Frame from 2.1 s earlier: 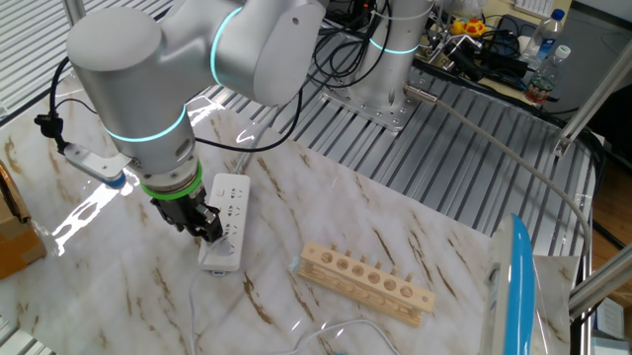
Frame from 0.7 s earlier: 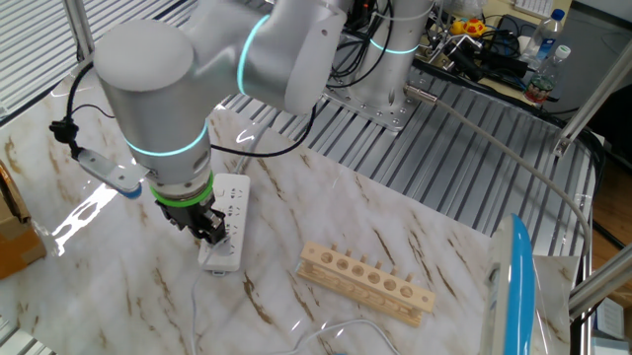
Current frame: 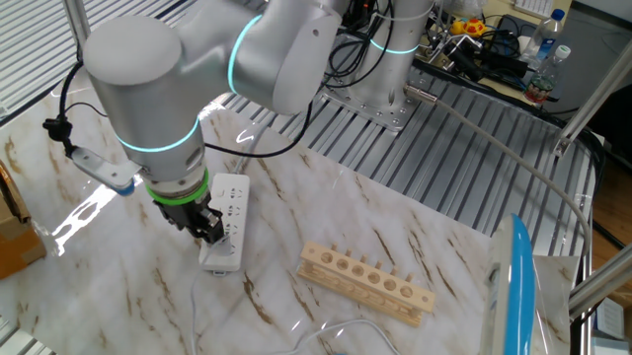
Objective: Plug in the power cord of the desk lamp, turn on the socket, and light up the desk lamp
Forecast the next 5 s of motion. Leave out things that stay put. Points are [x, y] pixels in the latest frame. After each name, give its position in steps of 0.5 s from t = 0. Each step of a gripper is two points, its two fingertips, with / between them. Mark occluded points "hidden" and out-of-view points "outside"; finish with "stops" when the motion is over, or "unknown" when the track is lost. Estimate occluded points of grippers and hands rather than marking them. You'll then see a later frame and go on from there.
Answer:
gripper: [211, 241]/[185, 227] [213, 235]/[188, 219] [212, 239]/[186, 223] [211, 245]/[186, 230] [212, 242]/[186, 228] [215, 237]/[181, 217] [223, 225]/[190, 203] [241, 214]/[211, 191] [258, 208]/[243, 192] [258, 220]/[257, 218] [259, 225]/[259, 225]

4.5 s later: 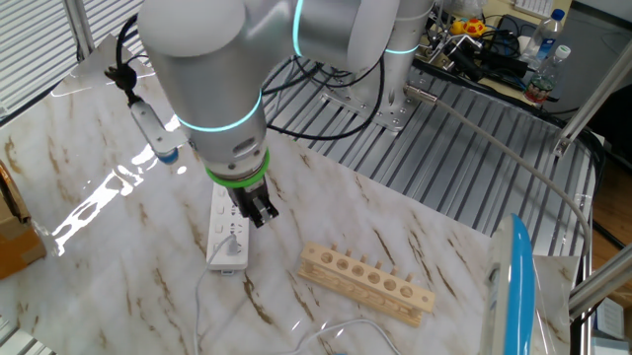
gripper: [259, 221]/[255, 215] [259, 224]/[259, 224] [259, 223]/[259, 223] [260, 225]/[260, 225] [281, 263]/[281, 263] [280, 289]/[280, 289] [281, 288]/[281, 288] [282, 288]/[282, 288] [282, 290]/[282, 290] [289, 292]/[289, 292] [315, 317]/[315, 317]

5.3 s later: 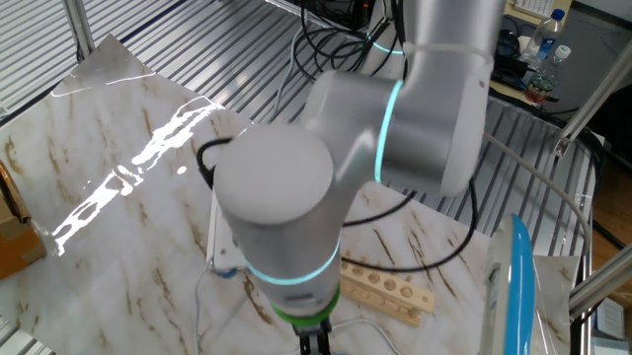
gripper: [318, 340]/[318, 340] outside outside outside outside outside outside outside outside outside outside

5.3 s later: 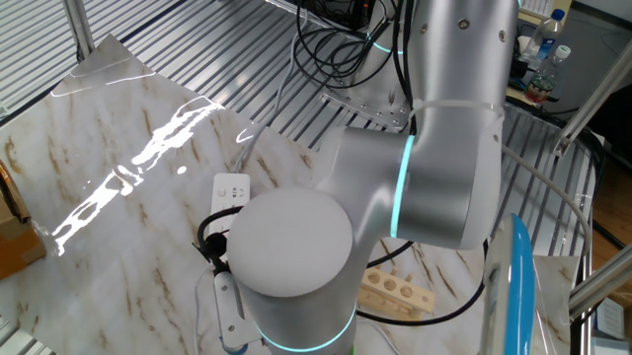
gripper: outside outside outside outside outside outside outside outside outside outside [311, 338]/[311, 338]

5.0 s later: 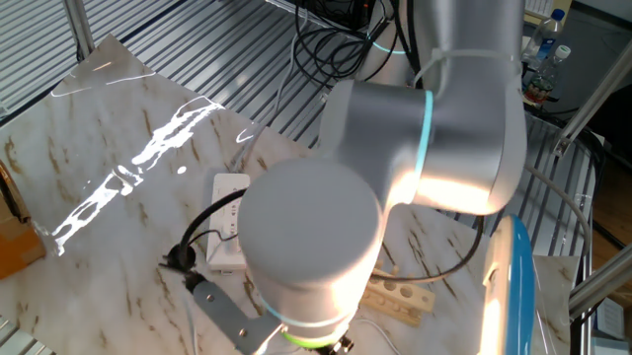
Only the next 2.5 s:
gripper: [311, 342]/[311, 342] [306, 311]/[306, 311] [296, 316]/[296, 316] [297, 315]/[297, 315] [297, 316]/[297, 316] [293, 301]/[293, 301]

